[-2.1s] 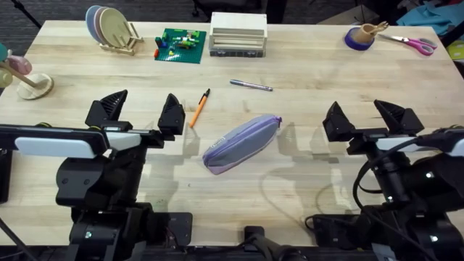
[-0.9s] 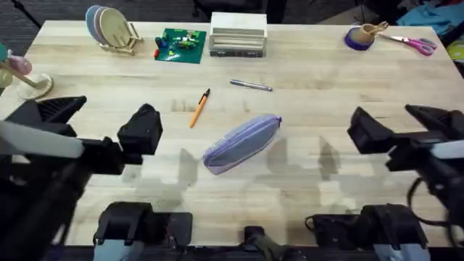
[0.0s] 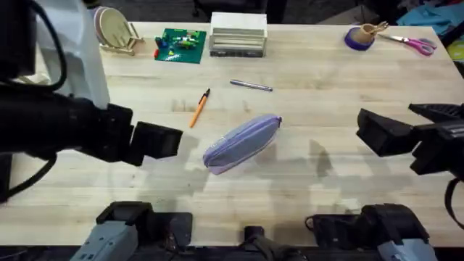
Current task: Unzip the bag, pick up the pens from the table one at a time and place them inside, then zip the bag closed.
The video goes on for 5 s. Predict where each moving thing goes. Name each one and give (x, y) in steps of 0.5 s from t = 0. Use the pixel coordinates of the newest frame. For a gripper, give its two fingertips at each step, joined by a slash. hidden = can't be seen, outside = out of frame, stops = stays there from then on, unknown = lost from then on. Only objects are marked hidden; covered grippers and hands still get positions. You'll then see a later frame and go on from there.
robot's left gripper: (129, 123)/(172, 135) (149, 106)/(187, 128) (186, 106)/(216, 135) (206, 121)/(230, 150) (209, 139)/(230, 163) (211, 141)/(235, 163) (214, 142)/(232, 159) (221, 149)/(221, 149) stops
robot's right gripper: (366, 105)/(414, 101) (370, 98)/(420, 94) (371, 98)/(420, 94) (373, 94)/(425, 89) (375, 92)/(429, 85) (375, 92)/(430, 84) (375, 93)/(430, 84) (375, 93)/(430, 84) (325, 109)/(360, 85) (299, 107)/(319, 82) (296, 112)/(312, 85)

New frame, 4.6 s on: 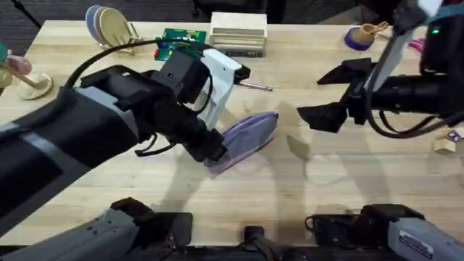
robot's right gripper: (298, 105)/(318, 80) (295, 115)/(307, 84) (287, 123)/(293, 88) (279, 127)/(282, 96) (273, 124)/(274, 103) (273, 115)/(273, 114) (276, 106)/(276, 106) (274, 106)/(274, 106) (244, 129)/(243, 129) (223, 140)/(221, 135) (244, 144)/(240, 115)

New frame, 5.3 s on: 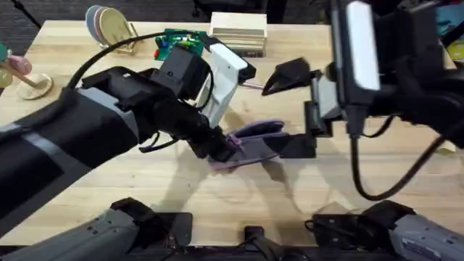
robot's left gripper: (223, 138)/(232, 149) (220, 130)/(240, 154) (212, 111)/(234, 149) (202, 119)/(224, 158) (202, 119)/(224, 158) (201, 119)/(223, 157) (200, 120)/(222, 159) (187, 99)/(216, 124) (178, 78)/(210, 90) (182, 99)/(210, 110) (187, 104)/(213, 114)
robot's right gripper: (263, 137)/(263, 94) (272, 134)/(274, 92) (266, 122)/(266, 121) (254, 137)/(254, 137) (250, 123)/(250, 123) (244, 146)/(244, 146) (247, 161)/(244, 127) (273, 125)/(296, 83) (284, 126)/(311, 85) stops

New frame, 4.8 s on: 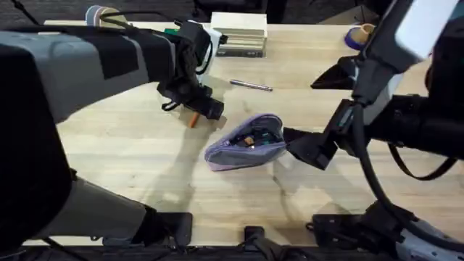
orange pen: (199, 108) (203, 109) (208, 104) (240, 82) (268, 106) hidden hidden (251, 135) stops
robot's left gripper: (184, 102)/(211, 113) (195, 110)/(207, 114) (205, 104)/(205, 104) (234, 83)/(234, 83) (267, 109)/(267, 109) (239, 132)/(251, 141) (237, 122)/(265, 143) (208, 81)/(244, 102) (182, 91)/(217, 114) (185, 83)/(219, 107) (185, 83)/(219, 107)
robot's right gripper: (284, 125)/(311, 85) (284, 126)/(311, 85) (285, 126)/(311, 84) (304, 122)/(339, 74) (312, 117)/(351, 70) (313, 124)/(350, 78) (313, 126)/(349, 80) (292, 116)/(325, 77) (261, 78)/(288, 59) (244, 84)/(266, 70) (241, 92)/(262, 80)

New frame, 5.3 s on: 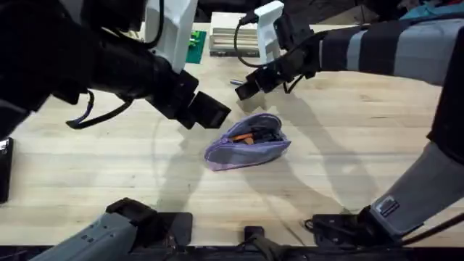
silver pen: (252, 86) (253, 85) (258, 83) (288, 85) (288, 118) hidden hidden (255, 149) stops
robot's left gripper: (185, 83)/(219, 107) (185, 83)/(219, 107) (185, 83)/(219, 107) (185, 83)/(219, 107) (176, 79)/(210, 105) (165, 80)/(186, 116) (155, 84)/(171, 123) (156, 85)/(171, 125) (156, 85)/(172, 125) (158, 85)/(172, 126) (179, 102)/(174, 135)
robot's right gripper: (241, 91)/(261, 78) (253, 86)/(253, 85) (260, 82)/(260, 82) (307, 86)/(307, 86) (305, 128)/(305, 128) (275, 132)/(275, 132) (249, 144)/(246, 138) (246, 156)/(246, 122) (227, 131)/(253, 107) (218, 118)/(254, 123) (215, 114)/(251, 125)

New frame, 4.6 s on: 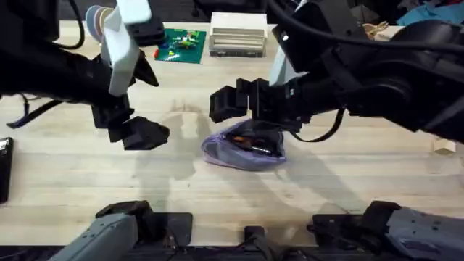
robot's left gripper: (161, 85)/(172, 126) (181, 104)/(175, 136) stops
robot's right gripper: (219, 116)/(255, 125) (211, 117)/(246, 128) (195, 129)/(226, 139) (190, 132)/(222, 138) (188, 128)/(221, 133) (193, 127)/(227, 127) (199, 146)/(235, 126) (195, 147)/(232, 128) (184, 148)/(220, 131) (190, 149)/(219, 135) (205, 135)/(223, 131)

